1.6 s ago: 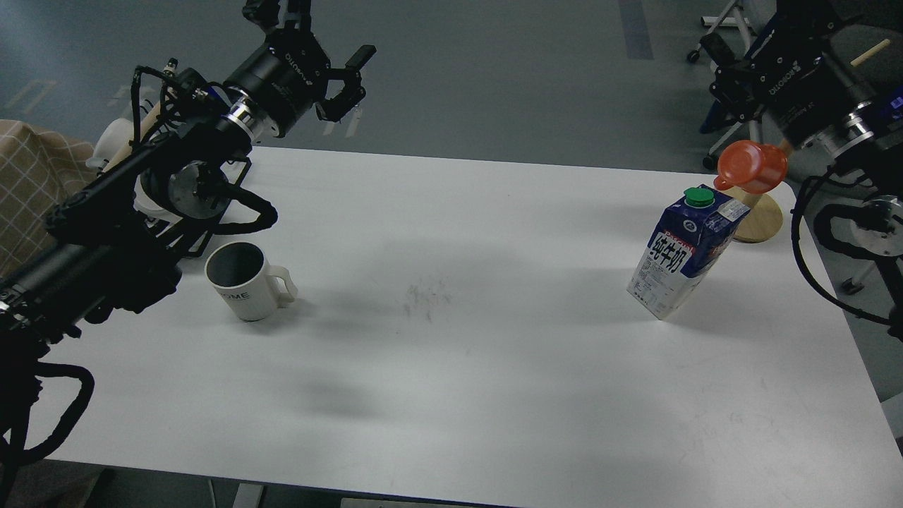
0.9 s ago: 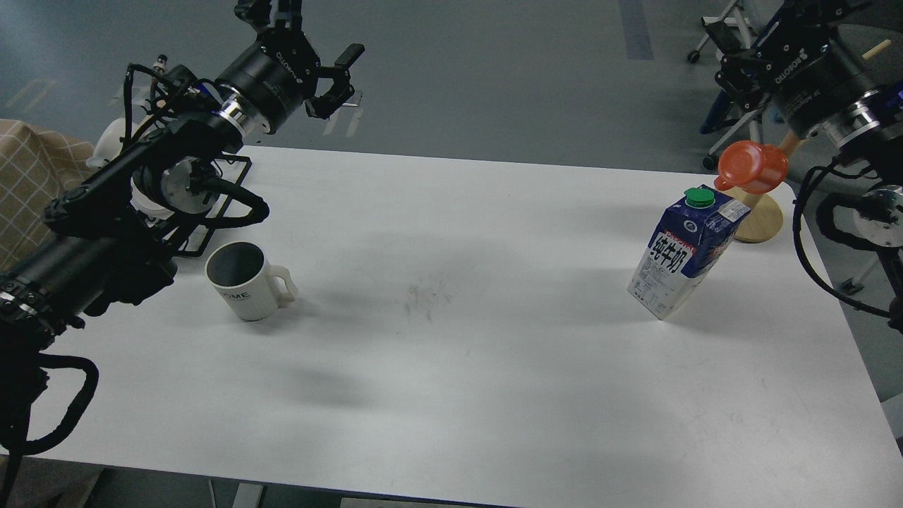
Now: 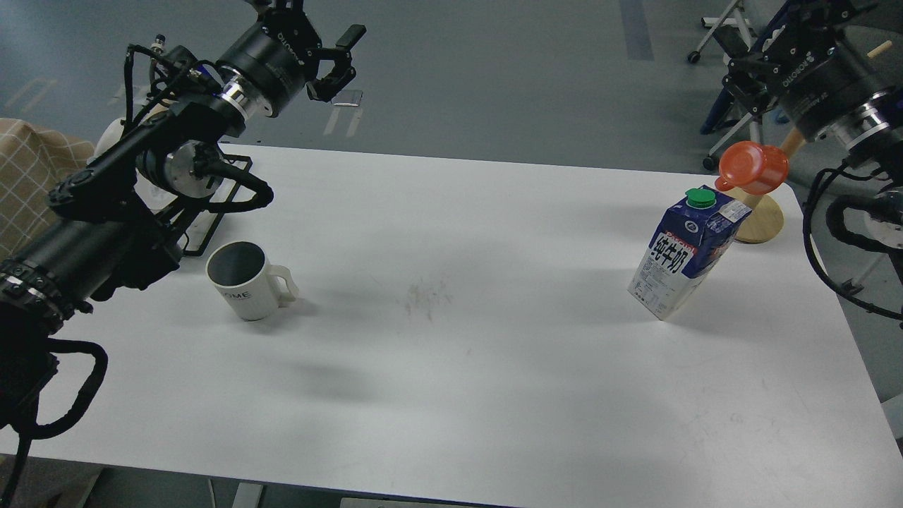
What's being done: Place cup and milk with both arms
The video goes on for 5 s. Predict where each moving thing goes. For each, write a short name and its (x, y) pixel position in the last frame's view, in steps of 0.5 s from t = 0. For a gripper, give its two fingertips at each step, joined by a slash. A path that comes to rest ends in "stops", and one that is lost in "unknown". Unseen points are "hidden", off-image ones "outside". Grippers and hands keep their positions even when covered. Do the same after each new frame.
robot's left gripper: outside/(356, 25) outside/(362, 35) outside/(364, 40) outside/(356, 38) (234, 26)/(212, 69) (169, 127)/(120, 140) (190, 233)/(137, 229) (222, 241)/(172, 238) (245, 249)/(198, 248) (237, 261)/(189, 262) (237, 269)/(192, 271)
robot's right gripper: outside/(718, 28) outside/(718, 30) outside/(714, 31) outside/(714, 30) outside/(713, 25) outside/(706, 39) outside/(700, 51) outside/(700, 61) (750, 3)/(702, 71) stops

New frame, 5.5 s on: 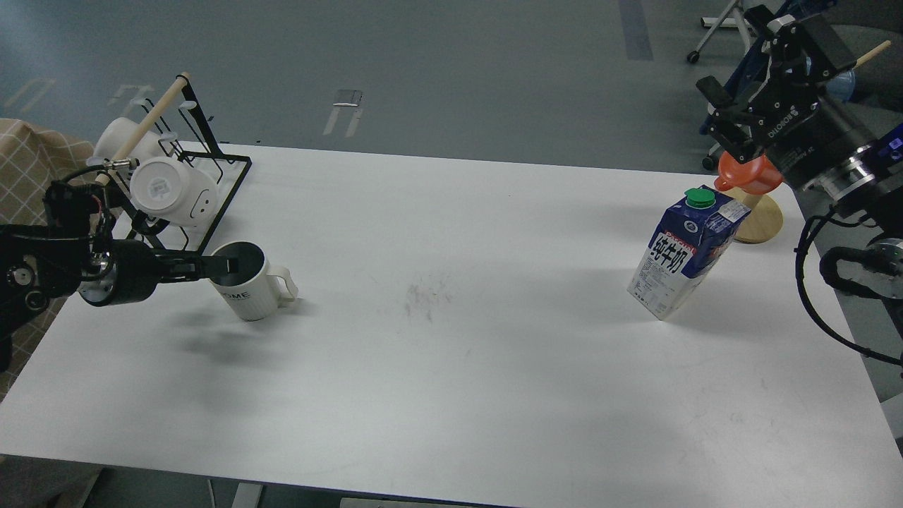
white mug with dark interior: (247, 281) (246, 278) (302, 252) (415, 228) (480, 261) (462, 283) (445, 291) stops
robot's left gripper: (223, 268)/(211, 269) (210, 265)/(210, 265) (262, 236)/(262, 236) (386, 194)/(386, 194) (456, 241)/(456, 241) (442, 250)/(442, 250) (424, 262)/(424, 261) (434, 273)/(392, 242) (395, 74)/(345, 87) (371, 14)/(341, 63) (384, 29)/(355, 78)
robot's right gripper: (749, 13)/(701, 80) (751, 14)/(702, 80) (755, 10)/(706, 77) outside/(712, 20) outside outside outside outside/(680, 7) outside outside/(838, 11) (820, 115)/(877, 94)

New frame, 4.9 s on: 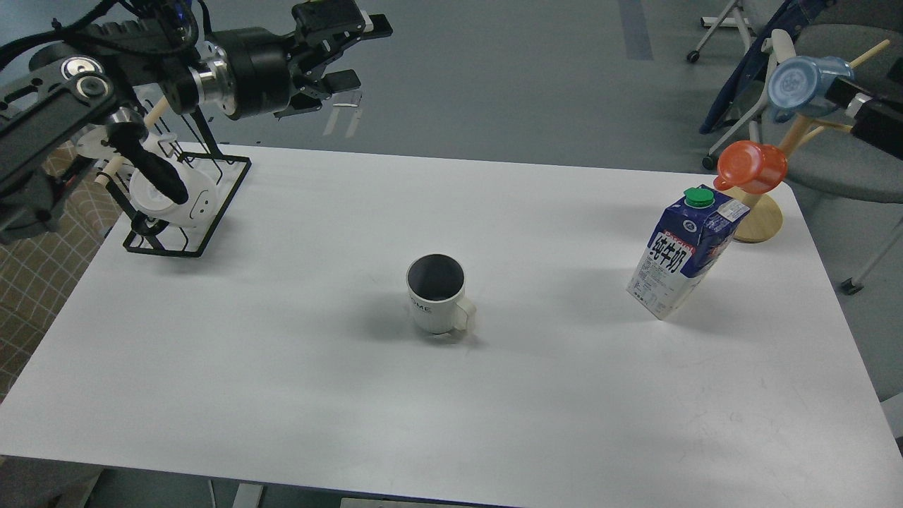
blue and white milk carton: (684, 253) (684, 253) (684, 253) (684, 253) (684, 253) (684, 253) (684, 250) (661, 195) (562, 218) (531, 230) (517, 238)
robot's left gripper: (382, 28)/(354, 77) (392, 38)/(363, 87) (393, 47)/(365, 95) (395, 50)/(367, 97) (394, 56)/(366, 103) (393, 61)/(365, 108) (393, 64)/(364, 110) (392, 67)/(363, 112) (387, 66)/(358, 112) (387, 73)/(359, 117) (384, 79)/(357, 123)
robot's right gripper: (826, 97)/(882, 80) (790, 228)/(849, 191) (754, 256)/(808, 228) (718, 253)/(768, 226) (693, 253)/(741, 227) (684, 246)/(730, 223) (690, 236)/(707, 228) (668, 181)/(685, 170) (565, 201)/(580, 189) (539, 219)/(554, 207) (514, 221)/(529, 209)

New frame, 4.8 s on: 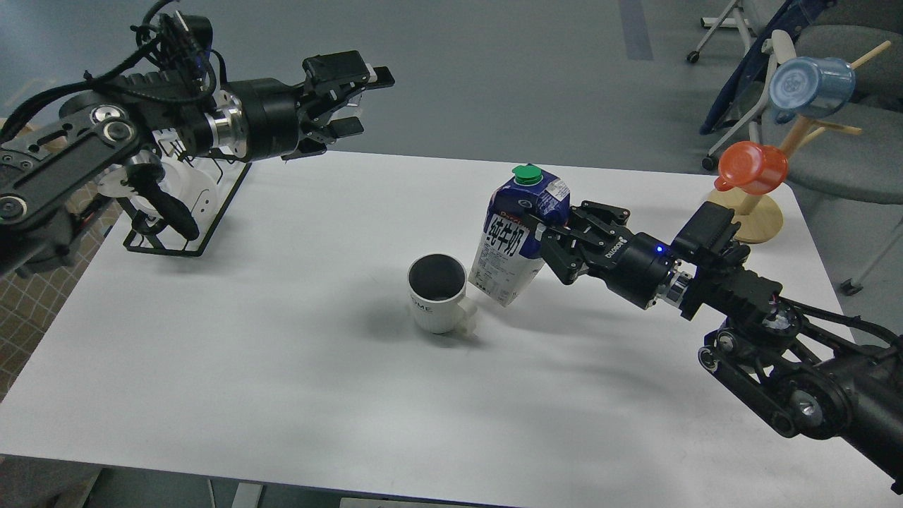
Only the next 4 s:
blue and white milk carton: (518, 236) (515, 242) (513, 249) (519, 258) (523, 263) stops
robot's left gripper: (385, 79)/(357, 123) (385, 82)/(357, 126) (383, 83)/(356, 128) (380, 81)/(354, 126) (380, 81)/(354, 126) (379, 83)/(353, 128) (368, 72)/(343, 119) outside/(329, 50) outside/(352, 46)
robot's right gripper: (524, 222)/(538, 210) (510, 229)/(525, 216) (504, 236)/(528, 215) (506, 242)/(534, 217) (515, 246)/(546, 219) (550, 272)/(579, 240) (607, 238)/(640, 205) outside outside

